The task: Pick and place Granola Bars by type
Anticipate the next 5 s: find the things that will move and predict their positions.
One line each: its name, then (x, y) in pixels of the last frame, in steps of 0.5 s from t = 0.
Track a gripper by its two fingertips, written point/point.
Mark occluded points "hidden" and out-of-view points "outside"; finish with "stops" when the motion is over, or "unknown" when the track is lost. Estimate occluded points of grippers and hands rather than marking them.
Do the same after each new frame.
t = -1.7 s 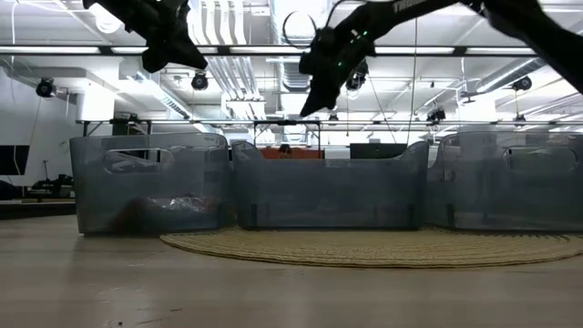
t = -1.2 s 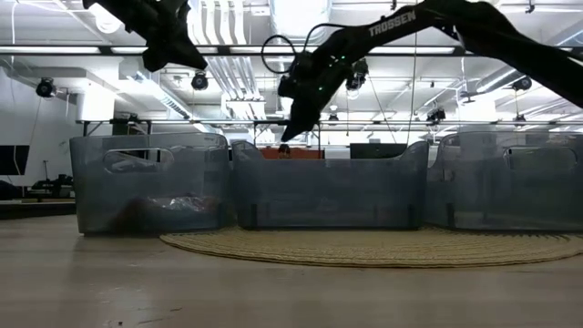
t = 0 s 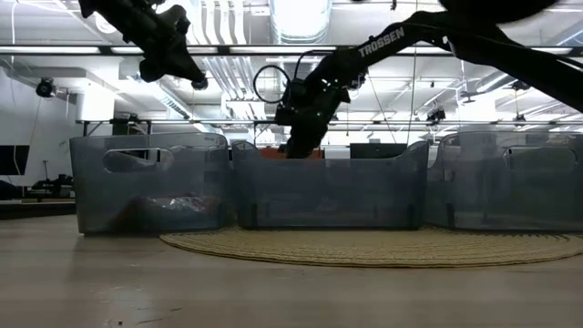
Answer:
robot's right gripper: (284, 169)/(283, 172) (284, 174)/(283, 175) (283, 173)/(282, 174) (279, 158)/(278, 164) (293, 165)/(291, 172) (305, 149)/(302, 157) (308, 152)/(309, 155) (313, 166)/(312, 168) (309, 180)/(307, 182) (303, 188)/(301, 189) (303, 207)/(299, 207)

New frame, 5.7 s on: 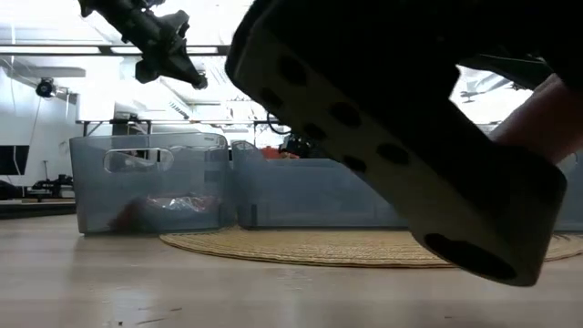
robot's right gripper: (290, 202)/(285, 201) (291, 204)/(286, 203) (292, 205)/(290, 205) (296, 208)/(296, 208) (302, 210)/(302, 210) (312, 209)/(312, 209) (313, 200)/(313, 200) (301, 184)/(299, 184) (296, 182)/(292, 184) (296, 189)/(292, 190) (303, 201)/(298, 201)

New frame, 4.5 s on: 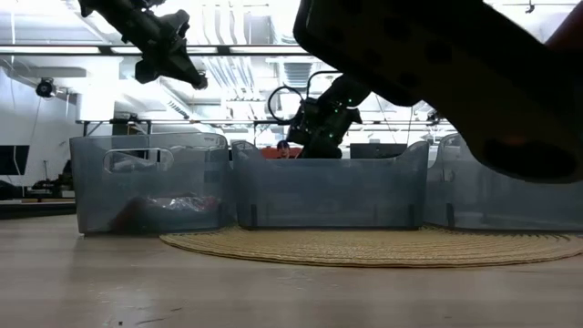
red-wrapped granola bar: hidden hidden hidden hidden hidden hidden (263, 138) (245, 108) (202, 77) (184, 88) (188, 120)
robot's left gripper: (200, 83)/(200, 82) (200, 83)/(200, 82) (200, 83)/(200, 82) (199, 85)/(200, 84) (203, 84)/(204, 83) (203, 82)/(204, 81) (204, 59)/(204, 58) (193, 41)/(193, 40) (183, 35)/(184, 33) (181, 30)/(181, 29) (179, 27)/(179, 26)
robot's right gripper: (296, 189)/(292, 190) (303, 201)/(298, 201) (299, 205)/(295, 204) (299, 208)/(294, 207) (299, 208)/(297, 208) (300, 205)/(300, 205) (293, 159)/(293, 160) (267, 113)/(266, 114) (225, 77)/(224, 79) (210, 101)/(210, 103) (219, 127)/(219, 128)

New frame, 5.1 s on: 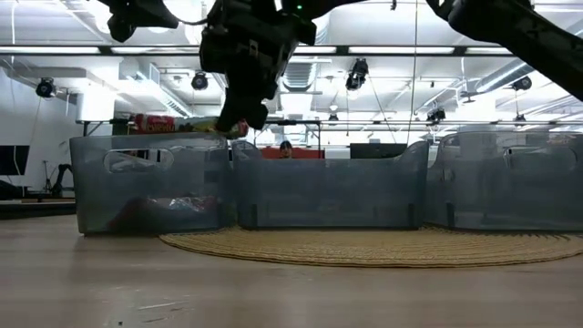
robot's left gripper: (179, 27)/(179, 26) (179, 27)/(179, 26) (179, 25)/(180, 24) (180, 22)/(180, 21) (177, 19)/(178, 17) (179, 18)/(179, 17) (192, 26)/(194, 15) (192, 64)/(190, 54) (184, 106)/(195, 97) (164, 146)/(184, 143) (164, 178)/(186, 176)
robot's right gripper: (222, 131)/(222, 133) (226, 136)/(227, 144) (222, 110)/(222, 125) (225, 17)/(223, 26) (249, 6)/(249, 6) (329, 13)/(329, 13) outside (399, 2)/(399, 2) (396, 8)/(396, 8) (397, 16)/(397, 16) (398, 19)/(398, 19)

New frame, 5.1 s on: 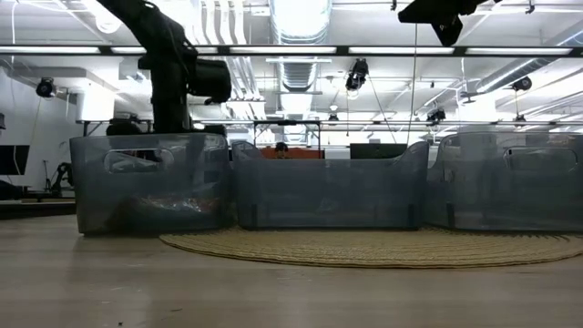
red-wrapped granola bar: hidden hidden hidden hidden hidden hidden (189, 114) (192, 77) (176, 77) (167, 101) (158, 136)
robot's left gripper: (164, 183)/(186, 182) (167, 190)/(189, 188) (168, 213)/(190, 212) (169, 214)/(183, 214) (174, 211)/(179, 211) (178, 179)/(182, 178) (199, 110)/(203, 108) (210, 84)/(215, 81) (202, 92)/(207, 88) (193, 116)/(198, 113) (188, 147)/(194, 145)

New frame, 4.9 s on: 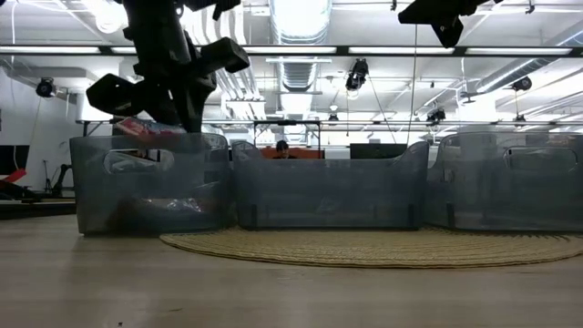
red-wrapped granola bar: (159, 136) (155, 139) (150, 145) (148, 147) (148, 148) (148, 148) (148, 148) (149, 165) (151, 183) (151, 190) (151, 190)
robot's left gripper: (188, 146)/(194, 144) (185, 149)/(191, 148) (173, 153)/(179, 152) (172, 153)/(178, 152) (165, 154)/(171, 154) (165, 154)/(171, 153) (165, 154)/(171, 154) (159, 155)/(177, 153) (160, 155)/(178, 153) (164, 154)/(168, 153) (170, 146)/(170, 146)

